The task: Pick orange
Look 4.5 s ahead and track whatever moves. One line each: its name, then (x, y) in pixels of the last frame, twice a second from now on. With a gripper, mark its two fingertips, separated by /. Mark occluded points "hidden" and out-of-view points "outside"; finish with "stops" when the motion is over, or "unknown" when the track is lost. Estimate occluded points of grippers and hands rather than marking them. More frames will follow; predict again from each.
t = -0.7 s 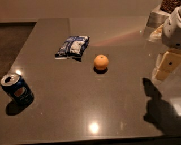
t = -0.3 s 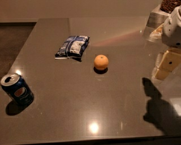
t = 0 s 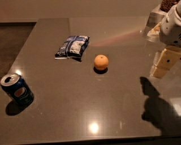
orange: (101, 62) (101, 62) (101, 62) (101, 62) (101, 62) (101, 62) (101, 62) (101, 61) (102, 59) (101, 49)
gripper: (154, 79)/(148, 35) (133, 72)/(132, 32) (120, 70)/(120, 34) (110, 71)/(111, 39) (106, 73)/(106, 42) (104, 75)/(104, 45) (102, 77)/(102, 48) (101, 72)/(101, 50) (100, 67)/(101, 52) (99, 57)/(100, 42)

